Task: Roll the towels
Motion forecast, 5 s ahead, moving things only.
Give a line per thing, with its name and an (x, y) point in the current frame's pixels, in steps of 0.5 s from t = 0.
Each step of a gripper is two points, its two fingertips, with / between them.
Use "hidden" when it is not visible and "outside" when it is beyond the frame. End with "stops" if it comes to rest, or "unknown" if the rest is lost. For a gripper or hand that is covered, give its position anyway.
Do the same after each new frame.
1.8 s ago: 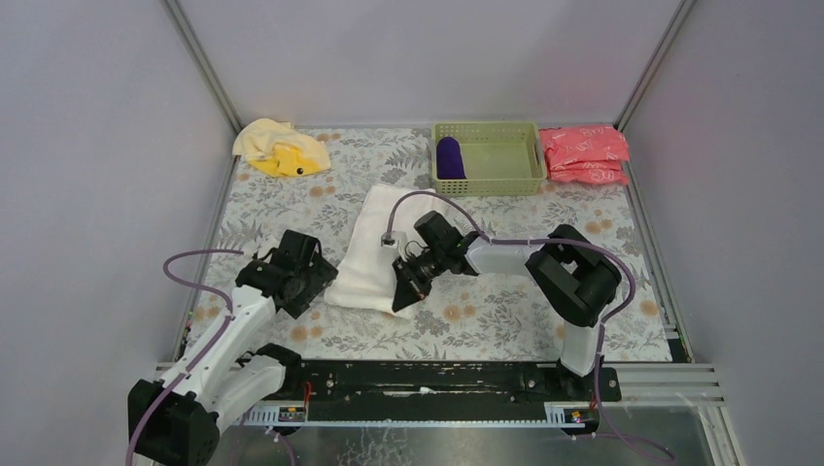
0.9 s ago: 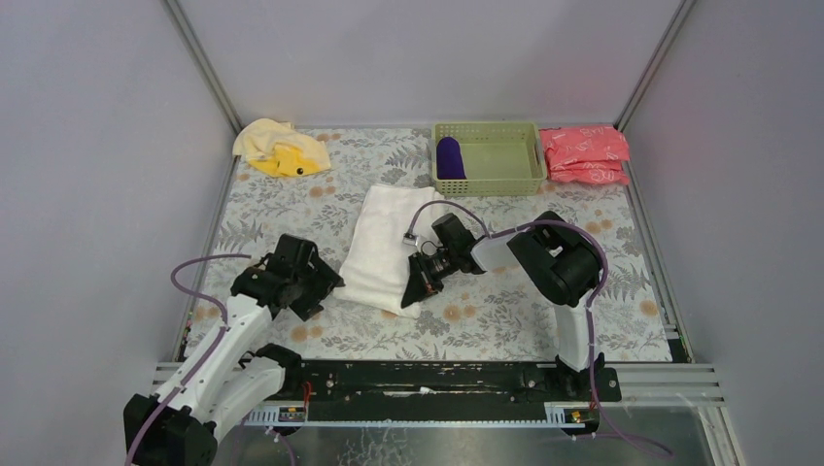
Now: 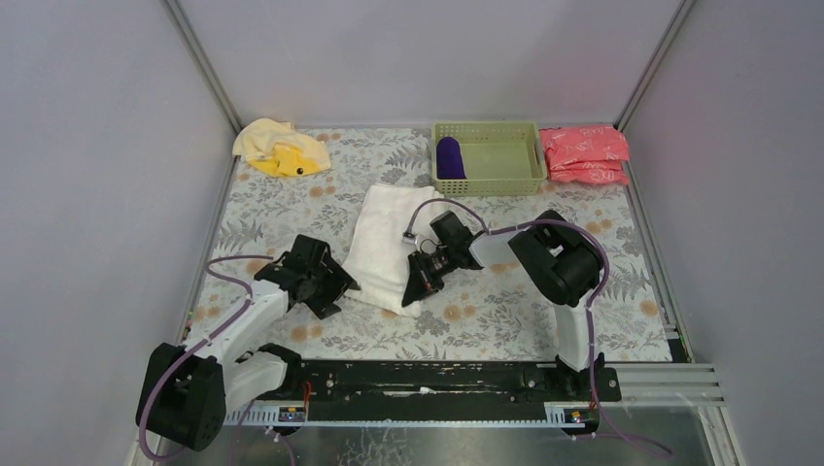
robot's left gripper: (341, 307)/(358, 288) (338, 308)/(354, 287) (341, 304)/(356, 283) (341, 303)/(357, 283) (342, 301)/(358, 280) (343, 296)/(360, 276) (340, 291)/(358, 269) (319, 298)/(343, 271) (327, 296)/(350, 268) (329, 291)/(351, 263) (339, 292)/(354, 271)
robot's right gripper: (404, 304)/(404, 304) (406, 284)/(411, 281) (383, 312)/(389, 294) (392, 315)/(398, 295) (397, 308)/(404, 286) (401, 302)/(408, 278) (403, 288)/(403, 288) (388, 302)/(388, 302) stops

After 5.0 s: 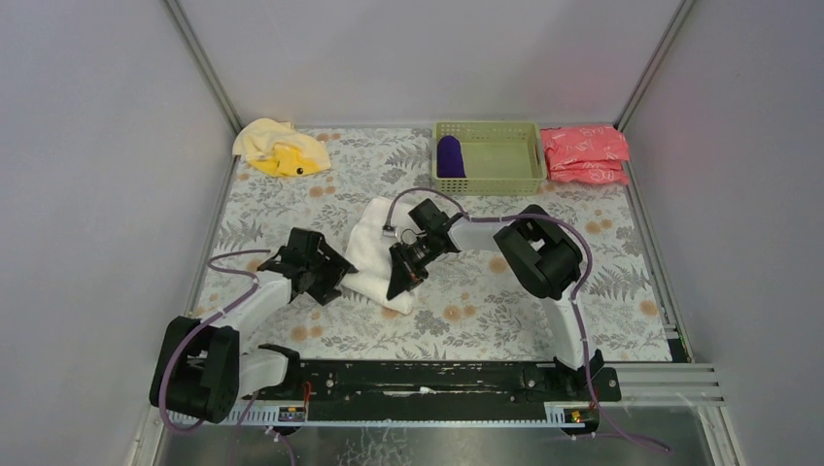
robot's left gripper: (339, 291)/(354, 271) (344, 284)/(355, 269) (344, 283)/(355, 268) (344, 281)/(356, 266) (339, 280)/(356, 261) (320, 285)/(342, 260) (326, 293)/(349, 267) (337, 286)/(356, 265) (338, 285)/(356, 264) (340, 282)/(358, 261) (332, 279)/(355, 253)
robot's right gripper: (391, 298)/(391, 298) (393, 279)/(404, 265) (381, 306)/(388, 281) (391, 300)/(398, 276) (395, 287)/(395, 285) (383, 298)/(384, 297) (383, 296)/(385, 295) (386, 292)/(391, 286) (384, 298)/(393, 270) (390, 299)/(394, 272) (392, 287)/(394, 278)

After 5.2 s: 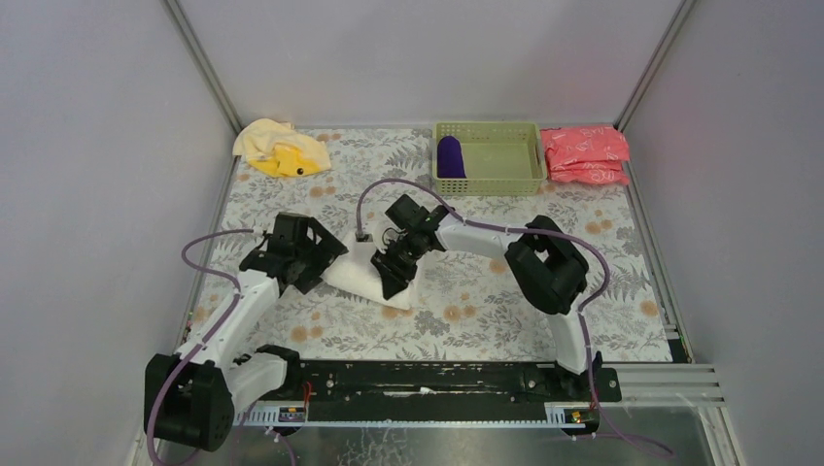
white towel: (373, 272) (376, 272) (379, 272) (379, 272) (379, 269) (371, 275) (376, 279) (383, 278) (391, 275) (394, 272) (398, 269)
robot's left gripper: (320, 277)/(344, 249) (329, 291)/(354, 263) (338, 283)/(360, 260) (338, 282)/(360, 259) (337, 283)/(361, 257) (326, 284)/(351, 256) (331, 287)/(356, 259) (342, 279)/(362, 257) (362, 270)/(384, 252) (371, 267)/(393, 251) (376, 265)/(400, 248)
robot's right gripper: (387, 297)/(389, 291) (387, 296)/(390, 293) (392, 291)/(402, 281) (387, 302)/(398, 272) (393, 298)/(399, 276) (387, 300)/(393, 287) (386, 301)/(392, 294) (398, 298)/(413, 279) (389, 289)/(404, 255) (394, 291)/(410, 260) (401, 290)/(416, 265)

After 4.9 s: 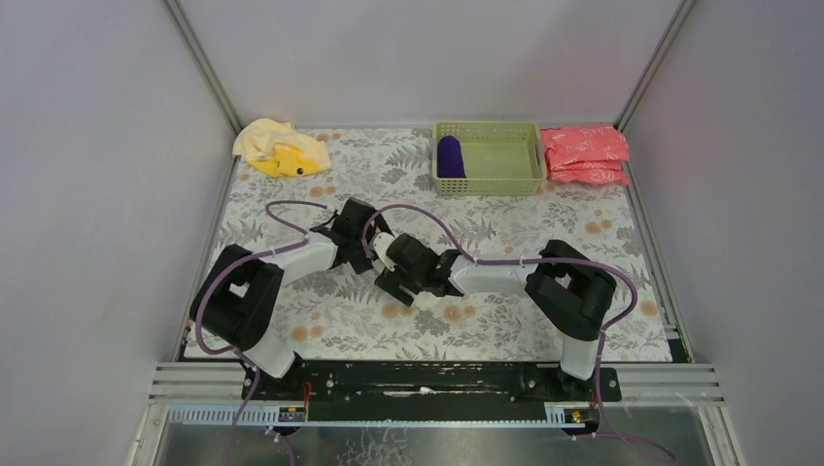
white towel: (398, 270) (415, 253) (443, 217) (488, 146) (493, 147) (493, 140) (499, 134) (491, 132) (464, 142) (468, 147) (507, 167)
green plastic basket: (488, 158) (488, 158) (488, 158) (488, 158) (485, 156) (481, 153) (480, 152) (480, 152) (475, 156) (479, 159) (516, 184)
purple rolled towel: (449, 158) (449, 158) (449, 158) (449, 158) (447, 155) (444, 151) (443, 149) (442, 149) (438, 148) (441, 152) (475, 176)
robot's left gripper: (376, 265)/(399, 249) (364, 258)/(391, 238) (296, 204)/(330, 182) (279, 227)/(317, 210) (277, 229)/(314, 212) (281, 232)/(318, 215) (281, 232)/(318, 216) (281, 233)/(318, 216) (283, 234)/(319, 218) (286, 234)/(322, 218) (290, 235)/(326, 219)
robot's right gripper: (401, 291)/(417, 264) (405, 282)/(415, 267) (449, 225)/(464, 215) (505, 147)/(524, 141) (483, 157)/(499, 152) (480, 151)/(497, 149) (504, 140)/(521, 138) (486, 150)/(501, 145) (455, 156)/(471, 152) (464, 166)/(480, 165) (501, 185)/(519, 183)

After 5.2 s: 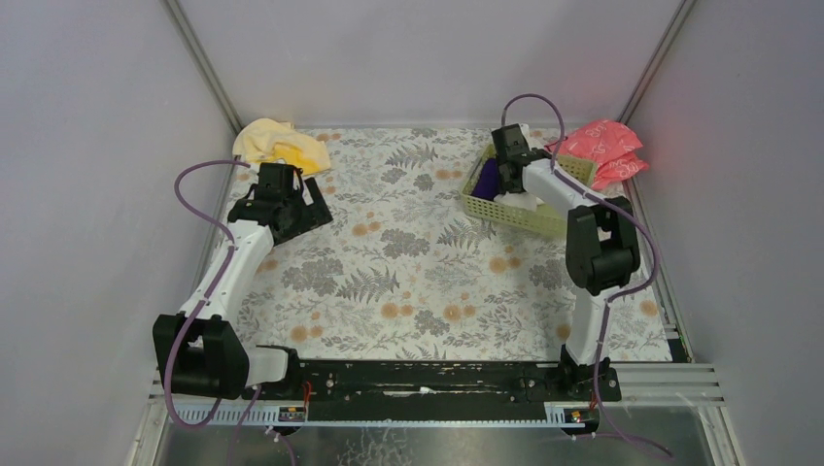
white towel: (520, 171) (510, 176) (506, 178) (503, 180) (504, 180) (507, 180) (497, 171) (488, 163) (491, 160) (491, 155) (491, 153)
green plastic basket: (529, 191) (518, 193) (511, 196) (505, 197) (503, 196) (505, 195) (498, 186) (493, 178) (494, 175) (497, 169) (498, 165)
purple rolled towel: (488, 180) (478, 181) (472, 182) (470, 179) (470, 178) (471, 179) (466, 169) (461, 161) stops
robot's left gripper: (290, 235)/(326, 219) (292, 236)/(328, 220) (305, 238)/(339, 221) (314, 238)/(348, 222) (310, 238)/(344, 222) (306, 238)/(341, 221) (305, 241)/(340, 225) (305, 242)/(339, 225) (310, 239)/(341, 218) (306, 224)/(331, 198) (304, 179)/(321, 153)
robot's right gripper: (514, 188)/(532, 186) (499, 192)/(517, 190) (494, 195)/(511, 195) (492, 196)/(508, 200) (490, 193)/(508, 199) (487, 185)/(517, 195) (483, 197)/(509, 208) (471, 178)/(499, 187) (471, 201)/(501, 204) (477, 221)/(507, 227) (478, 208)/(507, 216)

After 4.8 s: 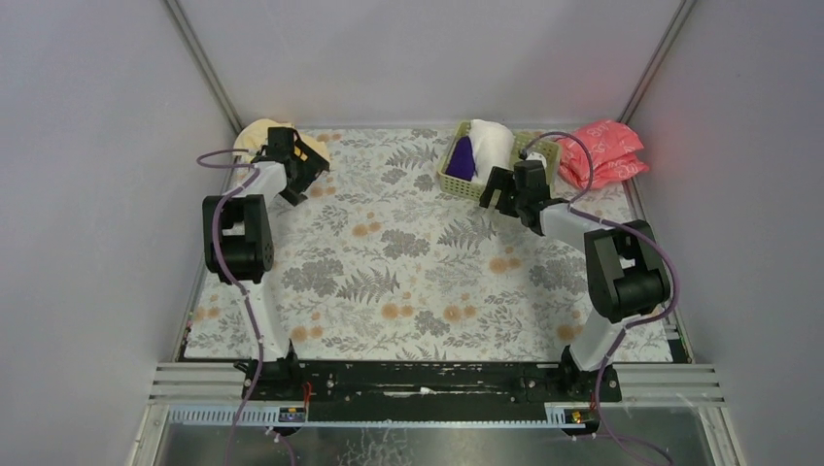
yellow duck towel: (281, 148) (281, 148) (298, 156) (360, 196) (398, 221) (402, 223) (410, 234) (436, 233) (426, 232) stops
robot's left gripper: (301, 195)/(321, 168) (309, 169)/(321, 148) (329, 176)/(329, 175) (427, 261)/(440, 256) (378, 251)/(400, 240) (378, 248)/(399, 238) (424, 290)/(443, 282) (370, 247)/(392, 233) (349, 233)/(366, 224) (346, 229)/(358, 224) (361, 225)/(363, 225)
robot's right gripper: (481, 198)/(511, 206) (468, 223)/(495, 230) (461, 225)/(488, 228) (463, 235)/(491, 234) (454, 252)/(477, 248) (434, 250)/(448, 249) (458, 244)/(458, 244) (473, 229)/(493, 225) (465, 251)/(488, 245) stops

